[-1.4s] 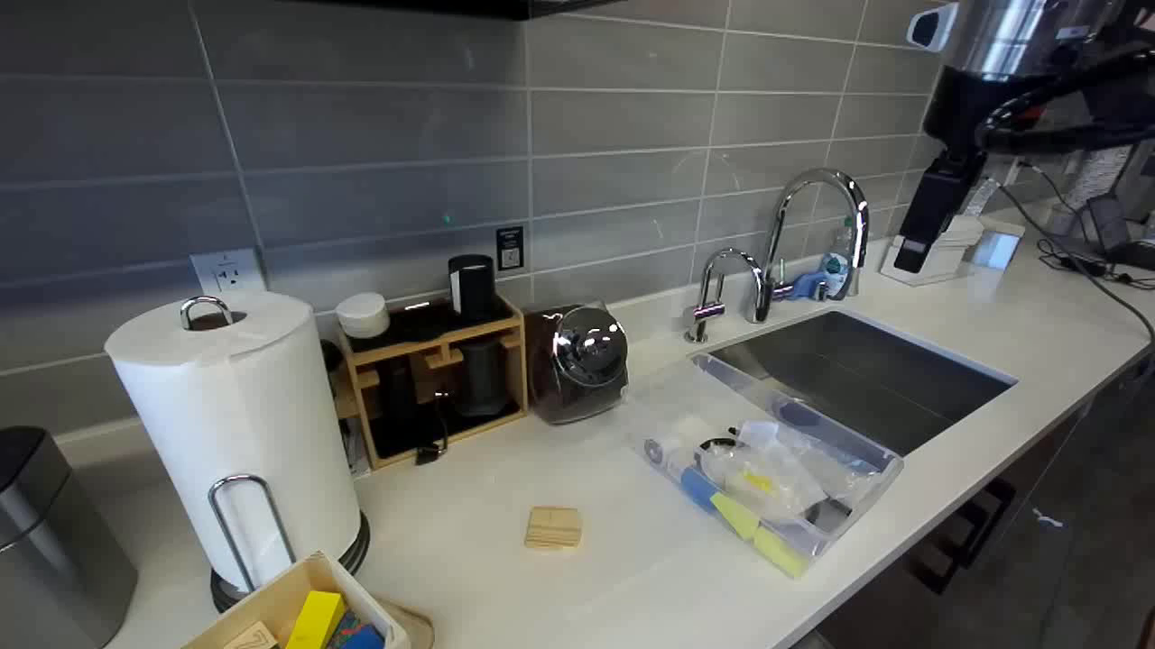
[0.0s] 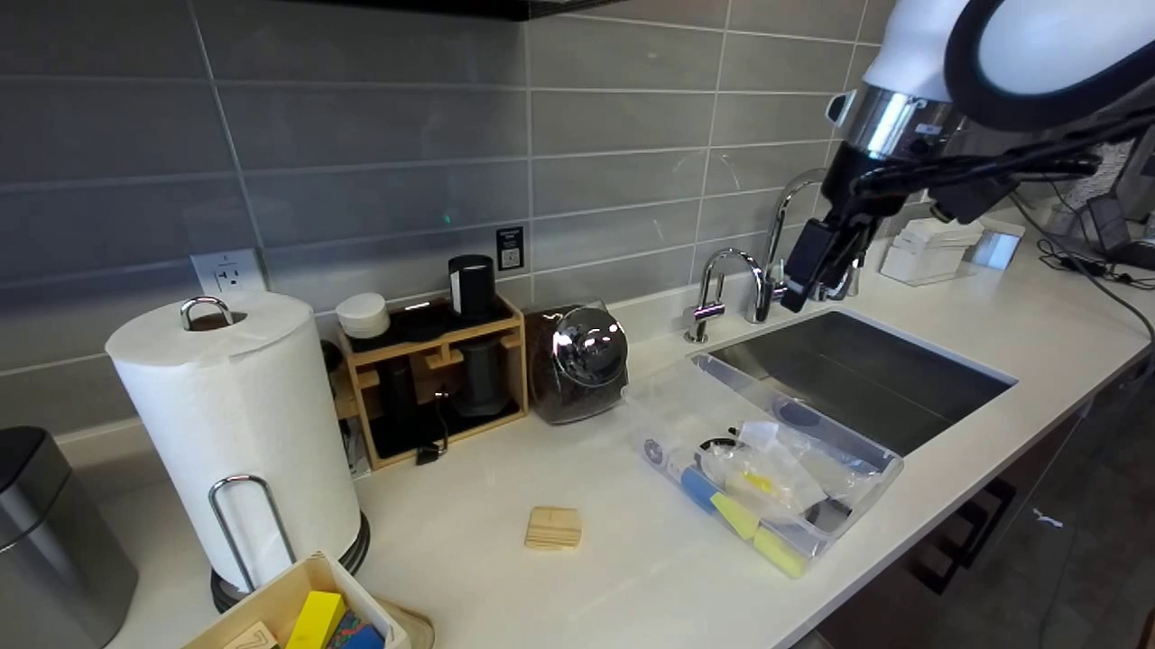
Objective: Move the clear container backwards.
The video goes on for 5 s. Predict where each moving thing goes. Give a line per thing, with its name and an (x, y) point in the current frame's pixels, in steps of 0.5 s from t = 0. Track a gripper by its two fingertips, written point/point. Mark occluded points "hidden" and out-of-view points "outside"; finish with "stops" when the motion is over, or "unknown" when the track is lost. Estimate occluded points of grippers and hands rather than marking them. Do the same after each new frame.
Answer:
clear plastic container: (763, 463) (763, 463) (763, 463) (763, 463) (763, 463) (763, 463) (763, 463) (770, 457) (775, 446) (766, 439) (758, 433)
gripper: (827, 286)/(793, 308) (797, 345)/(766, 371) (793, 345)/(763, 370) (786, 345)/(758, 368) (765, 353)/(740, 377) (754, 358)/(732, 379) (747, 378)/(733, 391) (742, 387)/(740, 389) (754, 374)/(752, 375) (754, 372)/(752, 373) (743, 369)/(741, 370)

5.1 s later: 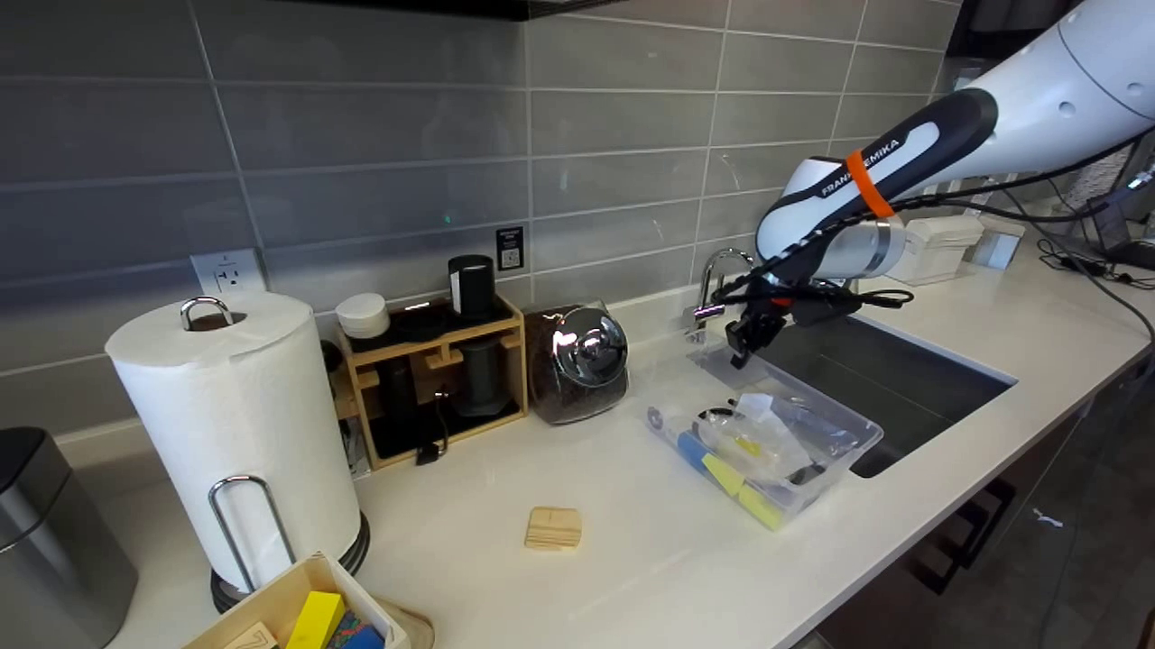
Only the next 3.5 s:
clear plastic container: (756, 431) (749, 415) (729, 400) (707, 384) (696, 376) stops
gripper: (740, 366)/(737, 367) (744, 354)/(742, 355) (722, 342)/(719, 343) (702, 335)/(700, 336) (691, 329)/(688, 329) (686, 324)/(678, 326) (709, 304)/(681, 307) (750, 278)/(715, 281)

